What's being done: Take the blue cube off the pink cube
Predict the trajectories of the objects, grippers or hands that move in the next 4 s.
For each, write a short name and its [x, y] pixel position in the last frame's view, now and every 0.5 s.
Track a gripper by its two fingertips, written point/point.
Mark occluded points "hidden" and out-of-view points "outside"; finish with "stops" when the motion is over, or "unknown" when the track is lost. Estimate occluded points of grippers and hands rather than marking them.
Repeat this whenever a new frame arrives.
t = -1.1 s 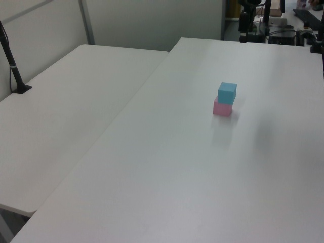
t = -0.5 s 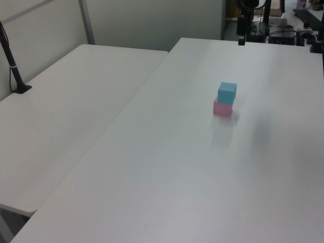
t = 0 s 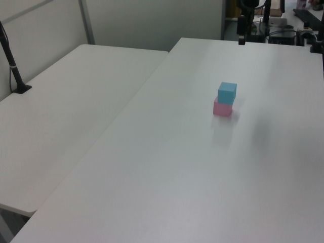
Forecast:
blue cube: [227, 93] [227, 93] [227, 93] [227, 94] [227, 93] [231, 106] [240, 145] [241, 153] [241, 153]
gripper: [248, 35]/[242, 45] [232, 53]/[226, 64] [227, 77]/[223, 89] [232, 86]/[230, 99] [231, 88]/[229, 97] [237, 104]/[237, 115] [245, 143]/[245, 157] [245, 137]/[245, 157] [243, 61]/[237, 74]

